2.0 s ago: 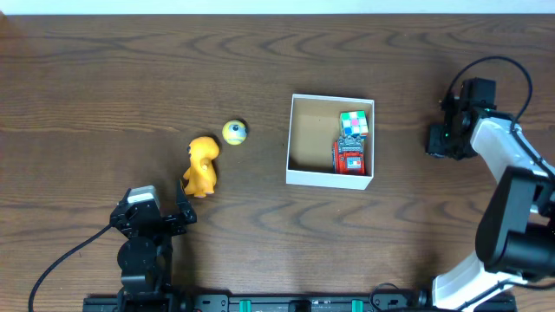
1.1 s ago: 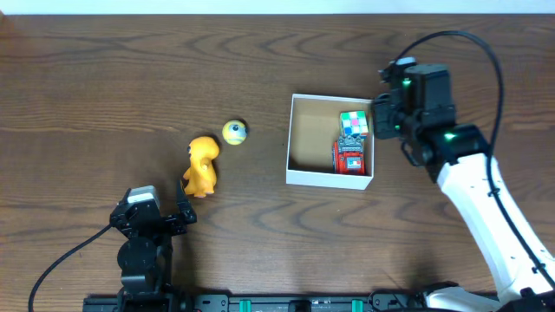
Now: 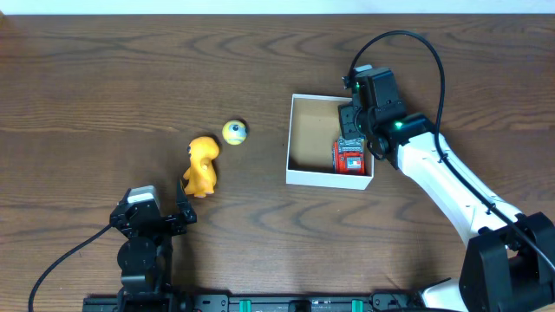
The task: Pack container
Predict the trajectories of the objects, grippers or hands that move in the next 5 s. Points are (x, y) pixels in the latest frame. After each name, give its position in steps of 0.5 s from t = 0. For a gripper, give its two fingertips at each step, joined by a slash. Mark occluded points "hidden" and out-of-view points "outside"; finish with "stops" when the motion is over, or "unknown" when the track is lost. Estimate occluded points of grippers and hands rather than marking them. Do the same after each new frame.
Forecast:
robot's left gripper: (132, 189)/(178, 181) (132, 189)/(178, 181) (132, 189)/(178, 181) (132, 189)/(178, 181) (132, 189)/(178, 181) (132, 189)/(178, 181) (132, 188)/(178, 181) (142, 177)/(190, 175) (158, 156)/(201, 151) (179, 158)/(213, 154) (183, 155)/(217, 153)
robot's right gripper: (343, 113)/(362, 108) (345, 115)/(365, 111) (344, 120)/(365, 115) (341, 121)/(368, 115) (381, 96)/(424, 96) (416, 108)/(466, 114) stops

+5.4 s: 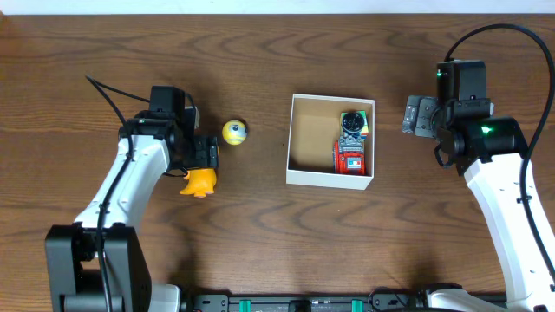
orange dinosaur toy: (201, 166) (198, 166) (207, 159) (269, 125) (323, 123) (324, 128) (321, 139) (320, 146) (320, 144) (321, 133) (319, 126)
robot's left gripper: (180, 159)/(214, 158) (195, 167)/(202, 167) (193, 145)/(195, 145) (265, 118)/(266, 119) (327, 123)/(328, 124) (320, 123)/(321, 124) (317, 137)/(318, 138) (321, 147)/(322, 148) (317, 145)/(318, 146) (317, 129)/(318, 129) (315, 126)/(316, 126)

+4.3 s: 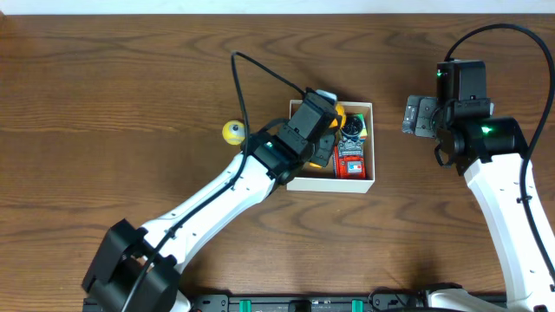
orange dinosaur toy: (322, 135) (320, 129) (316, 127) (316, 132) (316, 140) (316, 147) stops
yellow ball with eye: (234, 132) (234, 132) (234, 132) (234, 132) (234, 132) (234, 132) (234, 132) (234, 132) (238, 130) (256, 123) (274, 115)
robot's left gripper: (320, 132)/(321, 132) (315, 126)/(316, 126) (314, 126)/(315, 126) (312, 131)/(313, 131) (306, 135)/(319, 136) (291, 126)/(311, 127) (209, 105)/(256, 105) (190, 108)/(229, 106) (207, 129)/(245, 130) (224, 129)/(230, 129) (237, 99)/(243, 99)

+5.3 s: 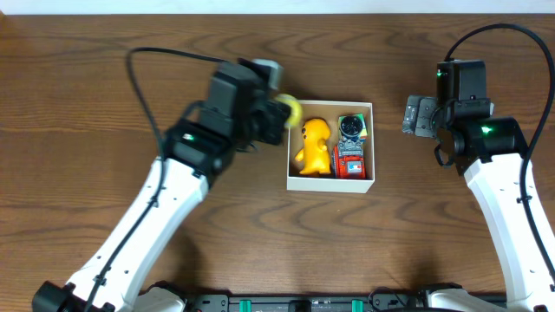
yellow ball with eye: (285, 111) (323, 133) hidden (302, 146) stops
robot's left gripper: (288, 111)/(294, 113) (320, 129)/(326, 131) (294, 113)/(332, 126) (285, 110)/(325, 123) (176, 100)/(221, 94) (141, 110)/(185, 98) stops
robot's right gripper: (417, 109)/(467, 115) (417, 109)/(467, 115) (417, 109)/(467, 115) (417, 109)/(467, 115) (417, 109)/(467, 115) (417, 109)/(467, 115) (417, 109)/(467, 115) (417, 109)/(467, 115) (435, 97)/(492, 106) (484, 166)/(552, 176) (469, 205)/(524, 217)

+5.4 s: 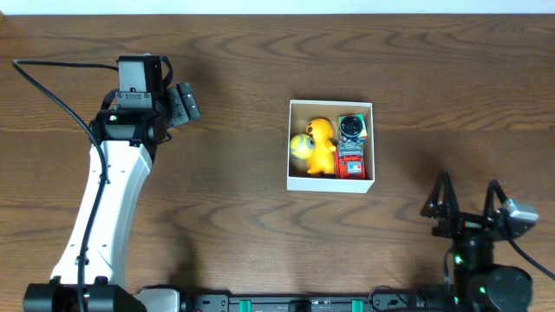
robot's left gripper: (141, 110)/(185, 98) (141, 110)/(185, 98) (141, 110)/(185, 98) (141, 110)/(185, 98) (141, 110)/(185, 98) (141, 110)/(185, 98) (134, 110)/(180, 97) (78, 172)/(139, 155) (83, 238)/(142, 224) (113, 186)/(161, 172) (132, 188)/(175, 175)
robot's right gripper: (443, 170)/(489, 180) (425, 165)/(467, 174) (417, 170)/(460, 177) stops

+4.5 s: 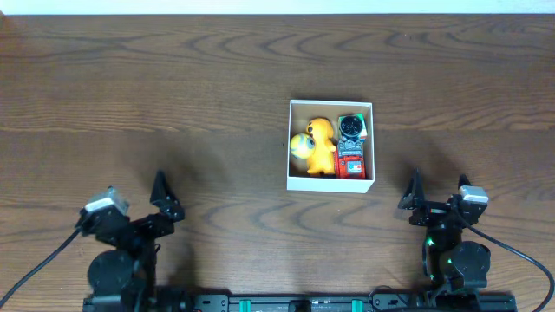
robot's left gripper: (113, 186)/(161, 172) (132, 188)/(175, 175) (132, 187)/(175, 175) (135, 185)/(181, 177) stops

